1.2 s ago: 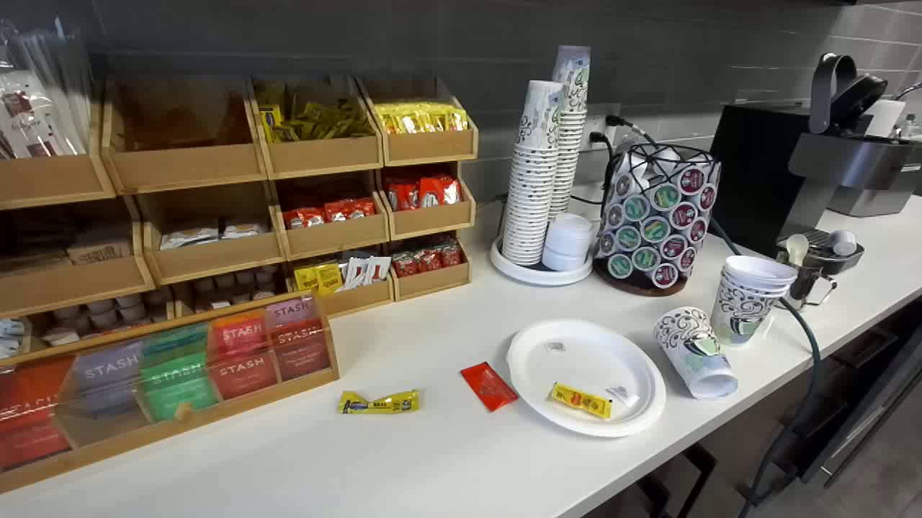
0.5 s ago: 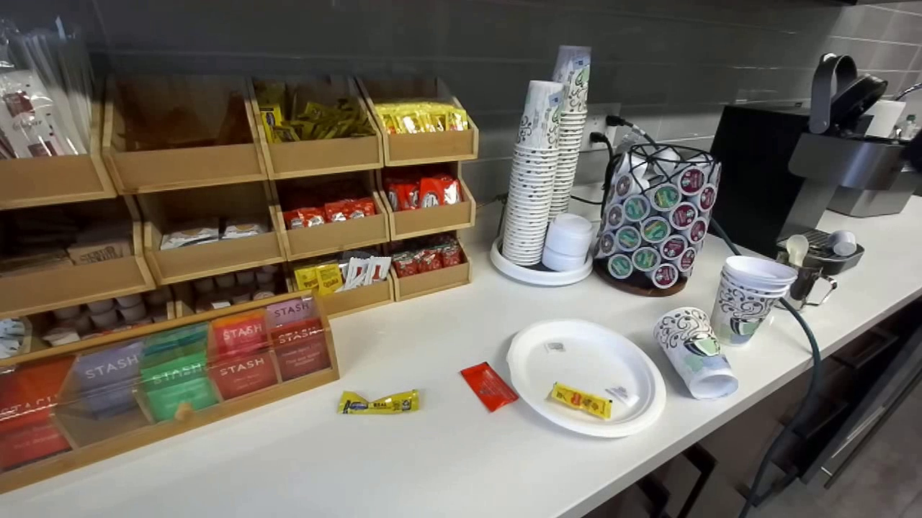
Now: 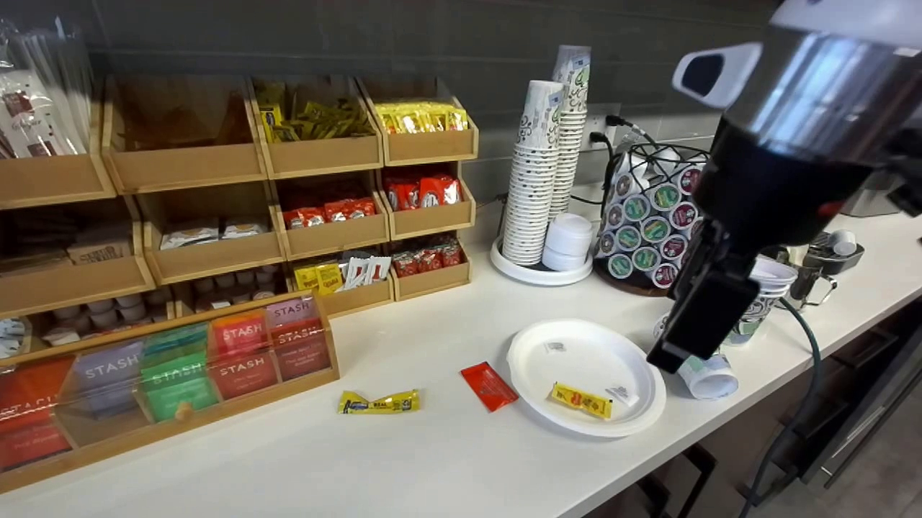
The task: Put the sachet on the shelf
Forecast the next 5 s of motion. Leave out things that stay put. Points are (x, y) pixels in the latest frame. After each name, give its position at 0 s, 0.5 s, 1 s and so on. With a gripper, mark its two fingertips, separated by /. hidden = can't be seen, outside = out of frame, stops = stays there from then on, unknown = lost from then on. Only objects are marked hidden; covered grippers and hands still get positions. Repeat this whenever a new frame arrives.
yellow sachet with red print: (579, 400) (579, 400) (579, 400) (579, 400) (579, 400) (579, 400) (579, 400) (579, 400) (582, 398) (582, 396) (561, 357)
gripper: (676, 300)/(663, 361) (633, 315)/(612, 369) (618, 342)/(599, 400) (577, 335)/(554, 385) (578, 338)/(556, 387) (577, 360)/(560, 395) (572, 365)/(556, 400) (568, 369)/(554, 398) (566, 378)/(553, 403) (558, 389)/(557, 390) (537, 356)/(537, 356)

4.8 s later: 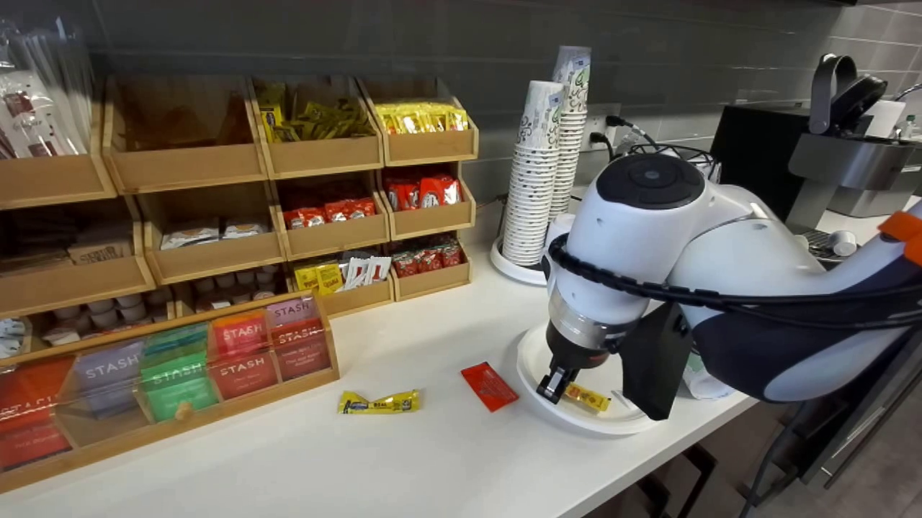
yellow sachet with red print: (579, 394) (536, 305) (532, 269) (485, 200) (436, 147) (441, 133) (430, 120) (413, 115) hidden (418, 114) (418, 114)
gripper: (555, 387)/(555, 388) (525, 279)/(525, 279) (523, 247)/(522, 247) (473, 174)/(472, 174) (441, 122)/(441, 121) (458, 104)/(458, 103) (453, 81)/(453, 80) (426, 60)/(426, 59) (424, 80)/(408, 70) (460, 86)/(418, 53) (473, 96)/(430, 41)

